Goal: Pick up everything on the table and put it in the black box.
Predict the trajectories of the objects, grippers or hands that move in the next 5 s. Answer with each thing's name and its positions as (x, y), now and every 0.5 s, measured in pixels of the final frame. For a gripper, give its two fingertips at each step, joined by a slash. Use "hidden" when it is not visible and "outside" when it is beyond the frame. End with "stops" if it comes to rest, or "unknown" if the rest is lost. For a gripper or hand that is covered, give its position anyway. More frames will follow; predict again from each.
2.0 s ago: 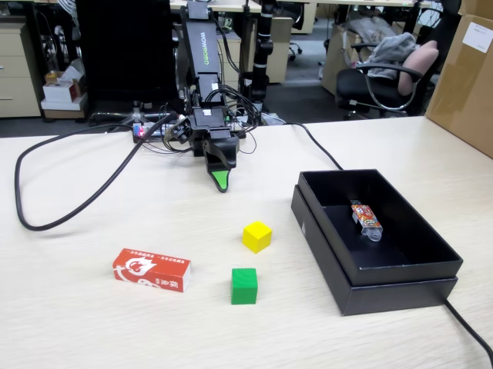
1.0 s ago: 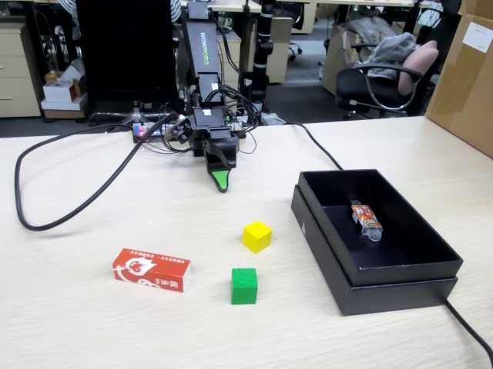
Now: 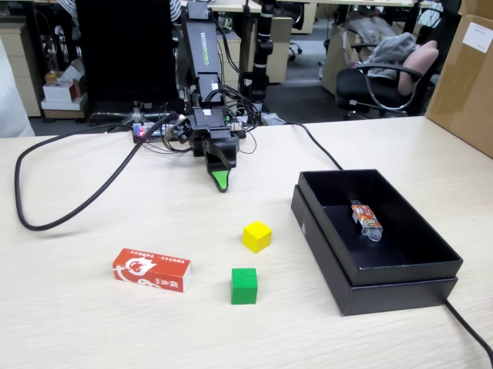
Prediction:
yellow cube: (257, 237) (257, 237) (257, 237) (257, 237) (257, 237) (257, 237) (257, 237) (256, 236) (253, 235) (243, 211) (255, 173)
robot gripper: (223, 191)/(230, 168) (227, 180)/(238, 163) (232, 168)/(246, 158) (240, 150)/(257, 148) (243, 167)/(260, 177) (247, 191)/(270, 210) (247, 207)/(276, 231) (246, 222)/(270, 244) (244, 231)/(262, 249) (236, 210)/(251, 226) (248, 173)/(264, 186)

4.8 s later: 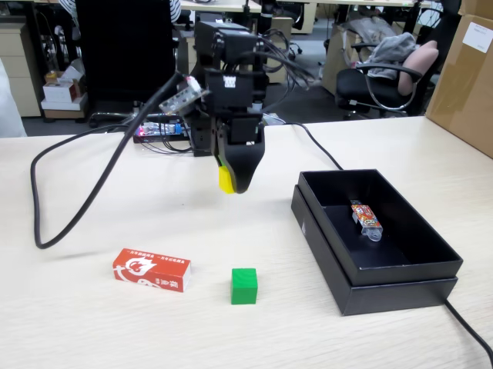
yellow cube: (233, 178) (289, 166) (336, 165) (346, 207) (350, 224) stops
robot gripper: (226, 177)/(240, 192) (280, 167)/(300, 177) (325, 164)/(352, 168) (330, 185)/(370, 187) (300, 188)/(335, 190) (246, 181)/(266, 183) (192, 173)/(196, 175) (153, 227)/(144, 239) (144, 254)/(127, 278) (152, 258)/(126, 291) (153, 264)/(144, 281)

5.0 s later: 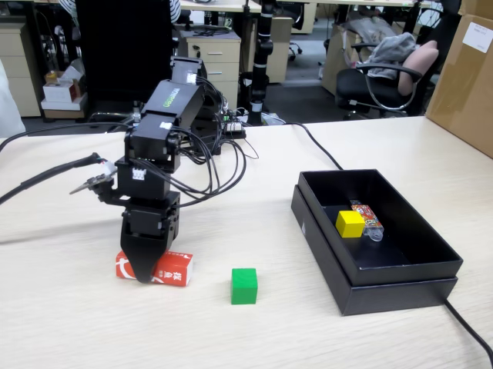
red and white carton: (154, 266) (186, 228) (307, 181) (330, 184) (351, 194) (367, 234) (375, 248) stops
robot gripper: (153, 264)/(144, 281) (184, 228)/(180, 244) (293, 180)/(311, 193) (316, 184)/(336, 194) (335, 188)/(363, 194) (332, 181)/(371, 180) (294, 184)/(322, 181) (244, 218)/(259, 226) (239, 250)/(248, 265) (238, 271)/(245, 288) (236, 277)/(240, 294)

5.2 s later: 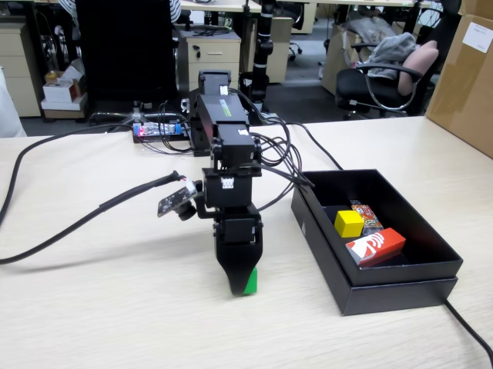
green cube: (244, 278) (280, 236) (316, 194) (355, 163) (350, 185) (329, 223) stops
robot gripper: (235, 278)/(237, 294) (268, 239)/(278, 251) (301, 201)/(318, 207) (339, 171)/(362, 174) (340, 182)/(364, 188) (325, 188)/(362, 192) (289, 189)/(318, 192) (253, 191)/(274, 192) (234, 192)/(249, 188) (227, 193)/(239, 182) (220, 194)/(228, 176)

